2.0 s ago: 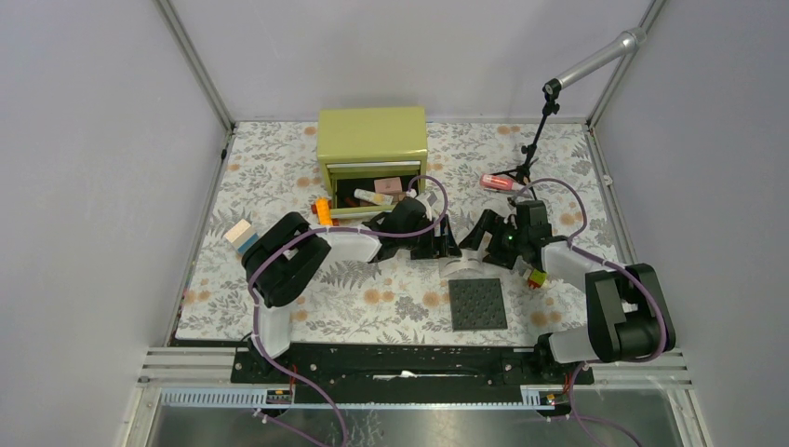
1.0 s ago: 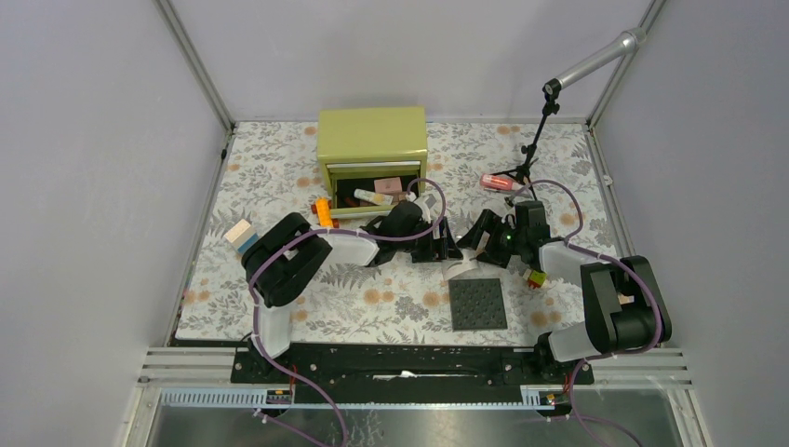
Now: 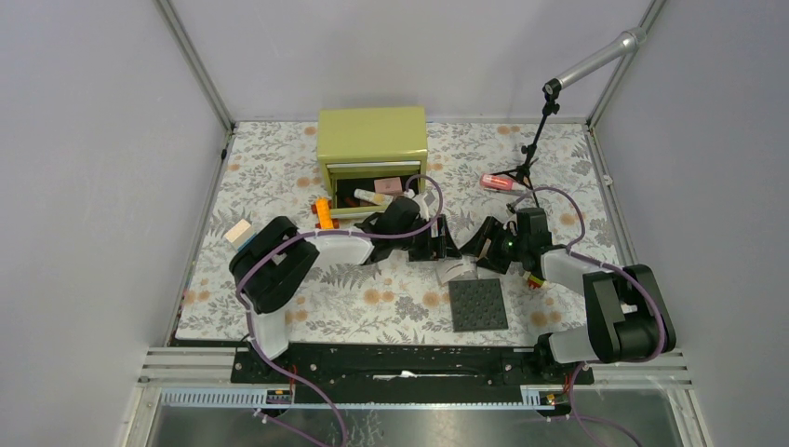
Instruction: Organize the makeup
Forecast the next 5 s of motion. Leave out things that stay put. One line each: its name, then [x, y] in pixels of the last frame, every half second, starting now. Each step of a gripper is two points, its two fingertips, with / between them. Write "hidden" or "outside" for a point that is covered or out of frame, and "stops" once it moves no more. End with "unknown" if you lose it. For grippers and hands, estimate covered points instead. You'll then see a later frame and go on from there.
white eyebrow stencil card: [455, 268] [452, 267] [447, 266] [449, 268] [444, 267] [441, 260] [439, 258] [438, 259] [435, 266] stops
robot's left gripper: [439, 257]/[461, 255] [427, 242]/[448, 239] [413, 239]/[437, 237] [405, 270]/[435, 270] [411, 271]/[439, 269] [419, 270]/[446, 267] [423, 270]/[449, 267] [426, 268]/[452, 266] [419, 251]/[445, 248] [402, 264]/[428, 257] [411, 272]/[432, 259]
robot's right gripper: [459, 251]/[475, 262] [460, 248]/[476, 259] [465, 247]/[487, 259] [462, 253]/[487, 264] [444, 253]/[468, 260] [438, 253]/[460, 259] [434, 253]/[456, 259] [437, 253]/[455, 258] stops

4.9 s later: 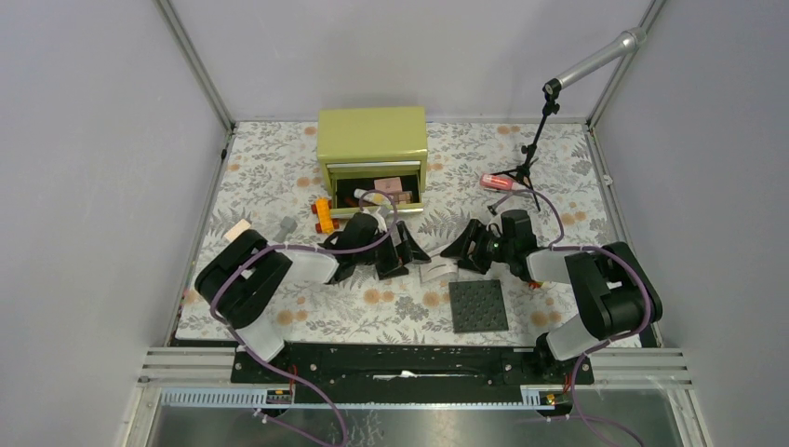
white eyebrow stencil card: [436, 268] [429, 268] [420, 257] [408, 240] [389, 195] [380, 186] [381, 191] [377, 194] stops
robot's left gripper: [409, 271]/[430, 259] [421, 273]/[439, 260] [423, 271]/[437, 260] [421, 257]/[422, 256] [397, 187]/[397, 187] [386, 190]/[386, 190] [382, 194]/[383, 194] [365, 196]/[383, 188] [333, 187]/[363, 177] [349, 206]/[377, 201] [360, 227]/[380, 225]
robot's right gripper: [441, 254]/[454, 263] [438, 252]/[452, 264] [438, 250]/[455, 264] [447, 251]/[469, 263] [463, 240]/[489, 250] stops

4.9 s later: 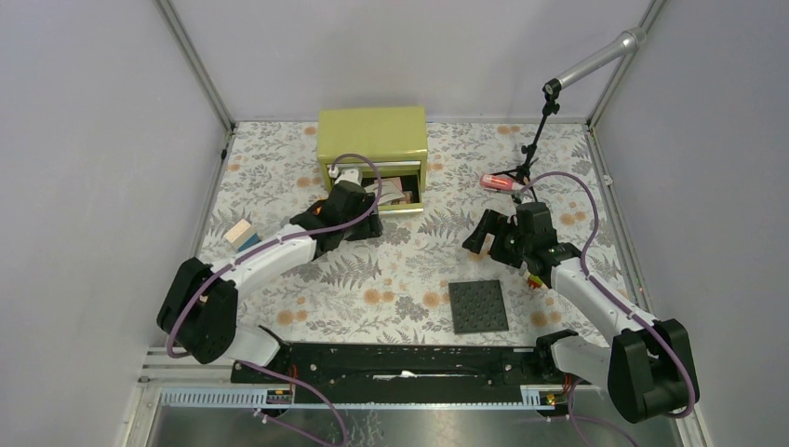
robot's left gripper: [361, 229]/[381, 226] [359, 224]/[378, 222] [351, 218]/[369, 214] [346, 215]/[364, 210] [344, 212]/[361, 207] [352, 199]/[368, 196] [350, 203]/[366, 199] [341, 200]/[360, 197] [345, 179]/[374, 175] [343, 189]/[374, 188] [345, 192]/[376, 192]
robot's right gripper: [464, 244]/[490, 254] [464, 244]/[490, 254] [464, 244]/[490, 254] [464, 244]/[491, 254] [464, 244]/[491, 254] [464, 244]/[491, 254] [464, 245]/[490, 255] [464, 246]/[491, 256] [481, 221]/[511, 233] [486, 196]/[518, 205] [465, 175]/[494, 164]

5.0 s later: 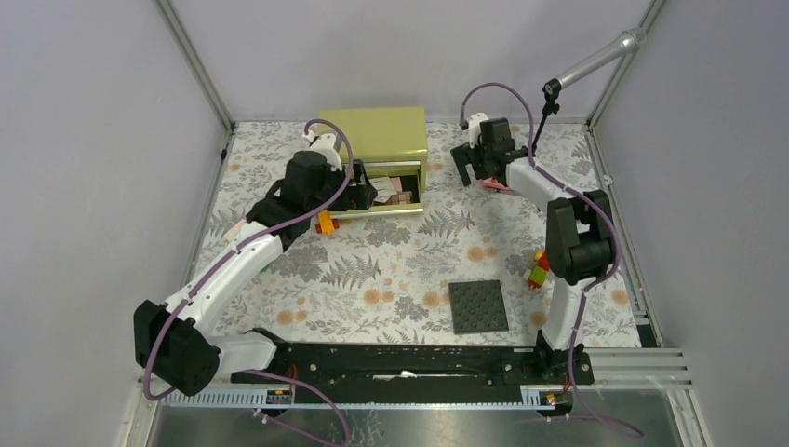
pink makeup tube: [502, 183] [502, 183] [502, 183] [503, 184] [504, 186] [504, 189] [500, 177] [486, 177] hidden hidden hidden
thin makeup pencil: [512, 194] [512, 194] [512, 194] [513, 195] [514, 196] [517, 198] [518, 219] [523, 242] hidden hidden hidden
robot's left gripper: [345, 192]/[376, 192] [346, 192]/[376, 192] [346, 192]/[376, 192] [346, 192]/[376, 192] [346, 192]/[377, 192] [347, 192]/[377, 192] [347, 192]/[377, 192] [336, 188]/[367, 187] [275, 180]/[312, 168] [263, 187]/[300, 173] [260, 187]/[296, 172]
robot's right gripper: [465, 176]/[493, 163] [473, 184]/[483, 156] [476, 194]/[481, 170] [483, 189]/[487, 175] [481, 186]/[483, 178] [478, 198]/[483, 183] [476, 181]/[480, 173] [475, 168]/[480, 159] [398, 203]/[399, 189] [369, 208]/[370, 197] [367, 204]/[367, 188]

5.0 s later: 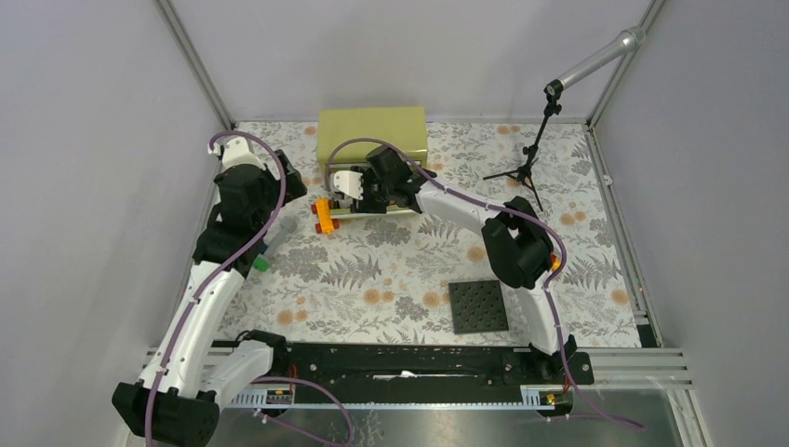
pink makeup tube: hidden [383, 201] [381, 201] [381, 201] [381, 201] [381, 201] [380, 199] [377, 181] [376, 175] [376, 174] hidden
green drawer: [376, 194] [376, 194] [376, 194] [376, 194] [376, 194] [376, 194] [376, 192] [376, 176] [376, 170] stops
robot's left gripper: [261, 187]/[297, 172] [270, 189]/[306, 176] [288, 151]/[322, 138] [355, 97]/[385, 94] [373, 92]/[400, 91] [368, 95]/[395, 93] [367, 96]/[394, 97] stops
robot's right gripper: [366, 205]/[366, 183] [367, 190]/[376, 165] [400, 204]/[423, 191] [414, 228]/[436, 218] [409, 231]/[429, 223] [389, 231]/[407, 224] [373, 221]/[388, 216] [361, 192]/[378, 186] [371, 182]/[388, 175] [371, 195]/[387, 186] [363, 179]/[379, 173]

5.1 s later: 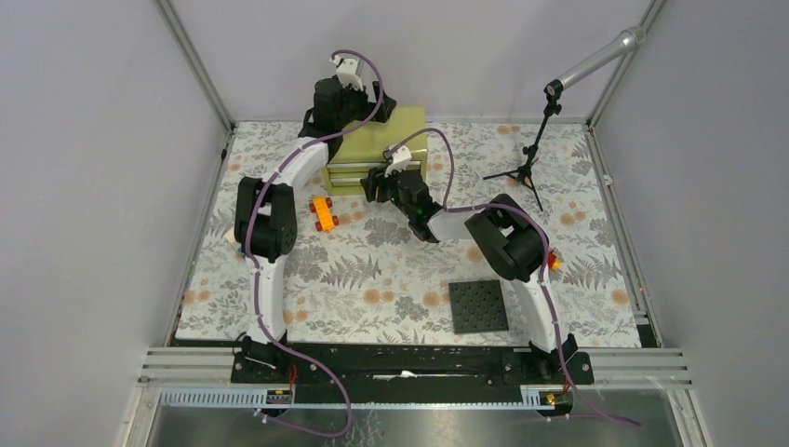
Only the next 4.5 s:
robot's right gripper: [362, 180]/[378, 174] [366, 197]/[380, 193] [368, 182]/[384, 180] [376, 190]/[389, 181] [387, 184]/[396, 167] [382, 187]/[382, 174] [377, 173]/[376, 163] [374, 168]/[373, 161] [372, 165]/[372, 160] [372, 160]/[372, 160]

